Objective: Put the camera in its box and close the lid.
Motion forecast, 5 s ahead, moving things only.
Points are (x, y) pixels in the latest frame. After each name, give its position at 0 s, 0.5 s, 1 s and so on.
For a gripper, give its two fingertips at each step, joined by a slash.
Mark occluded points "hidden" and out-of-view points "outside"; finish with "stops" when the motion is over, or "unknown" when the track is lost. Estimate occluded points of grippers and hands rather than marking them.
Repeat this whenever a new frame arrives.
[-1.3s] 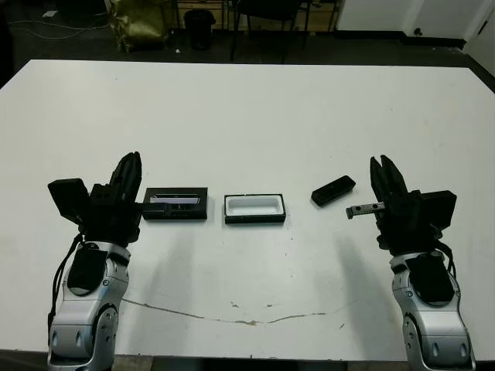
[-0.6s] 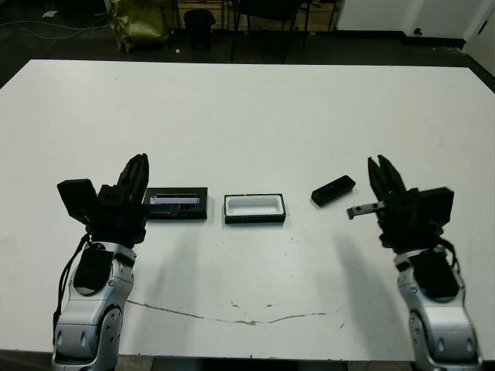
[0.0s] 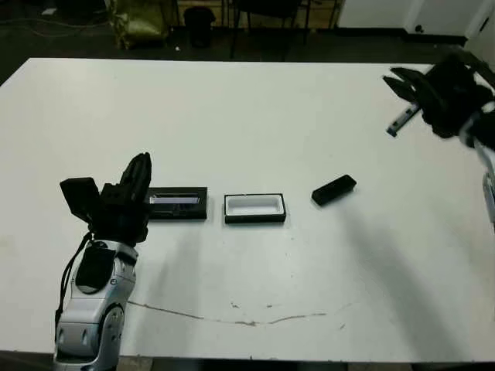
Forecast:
small black camera: (333, 190) (333, 190) (333, 190) (333, 190) (333, 190) (333, 190) (334, 191) (334, 193) (334, 196) (333, 200) (334, 204)
right gripper: (383, 77)/(390, 69) (367, 96)/(372, 89) (351, 116)/(354, 109) (339, 135)/(341, 128) (339, 151)/(341, 145) (339, 161)/(341, 155) (340, 168)/(341, 162) (340, 174)/(341, 168) (340, 180)/(341, 174) (340, 188)/(341, 181) (342, 195)/(343, 188)

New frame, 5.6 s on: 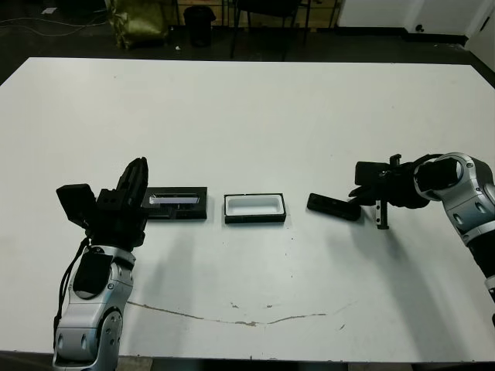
small black camera: (334, 207) (333, 210) (330, 216) stops
right gripper: (347, 202)/(349, 195) (348, 208)/(348, 201) (340, 215)/(340, 208) (353, 182)/(354, 175) (365, 149)/(369, 141) (358, 145)/(364, 138) (349, 178)/(354, 171) (342, 208)/(352, 194) (330, 234)/(355, 193) (326, 238)/(359, 196) (324, 238)/(359, 201)

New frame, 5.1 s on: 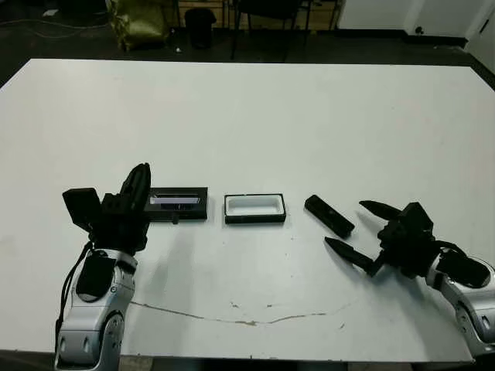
small black camera: (329, 216) (329, 216) (324, 217) (325, 203) (334, 180) (310, 165) (284, 162) (270, 175) (261, 186) (258, 195) (256, 199)
right gripper: (324, 238)/(359, 202) (319, 234)/(343, 207) (317, 230)/(332, 211) (324, 215)/(334, 199) (335, 192)/(344, 178) (315, 177)/(319, 159) (292, 173)/(292, 154) (279, 185)/(277, 166) (270, 195)/(267, 177) (267, 204)/(263, 186) (265, 206)/(261, 189)

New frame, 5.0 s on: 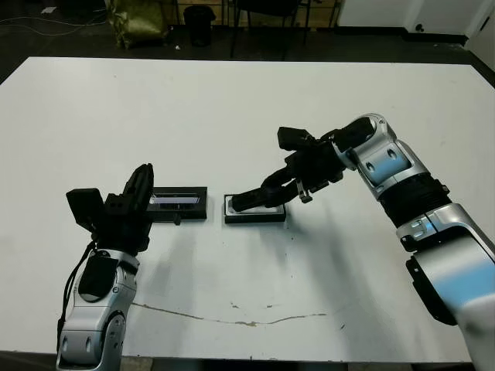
right gripper: (265, 206)/(261, 189) (262, 209)/(258, 191) (260, 209)/(256, 192) (259, 211)/(255, 193) (256, 211)/(253, 192) (262, 217)/(251, 181) (267, 216)/(252, 169) (258, 185)/(265, 130) (268, 151)/(285, 124) (264, 169)/(271, 156) (261, 183)/(265, 176)

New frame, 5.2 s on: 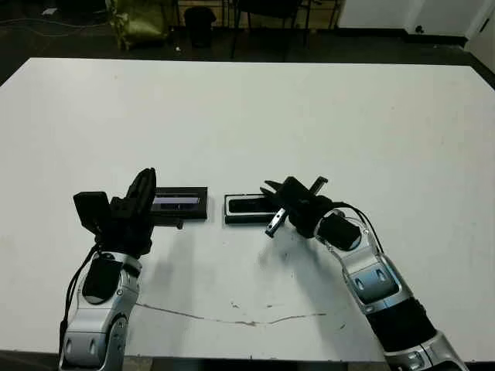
left gripper: (147, 169)/(153, 168) (147, 169)/(153, 168) (148, 169)/(154, 168) (148, 169)/(154, 168) (138, 162)/(144, 161) (131, 132)/(136, 134) (139, 124)/(143, 128) (153, 145)/(153, 159) (153, 154)/(151, 189) (153, 154)/(152, 199) (159, 157)/(158, 201)
right gripper: (260, 188)/(265, 181) (261, 206)/(266, 200) (282, 187)/(287, 181) (334, 123)/(343, 117) (350, 161)/(358, 157) (358, 170)/(365, 167) (361, 172)/(369, 169) (363, 173)/(371, 170) (364, 175)/(372, 172) (365, 177)/(372, 174) (363, 181)/(371, 178)

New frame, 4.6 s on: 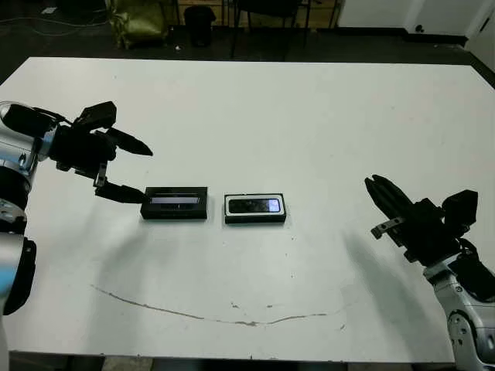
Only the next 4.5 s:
black box lid: (175, 203) (175, 203) (175, 203) (175, 203) (175, 203) (175, 203) (175, 203) (175, 203) (181, 193) (189, 190)
left gripper: (153, 155)/(152, 200) (160, 158)/(159, 202) (166, 165)/(161, 209) (172, 172)/(165, 217) (175, 177)/(168, 221) (174, 181)/(167, 226) (170, 186)/(164, 230) (167, 189)/(163, 232) (165, 188)/(166, 215) (170, 187)/(172, 210)
right gripper: (365, 178)/(373, 175) (363, 182)/(370, 179) (363, 185)/(371, 182) (362, 189)/(369, 186) stops

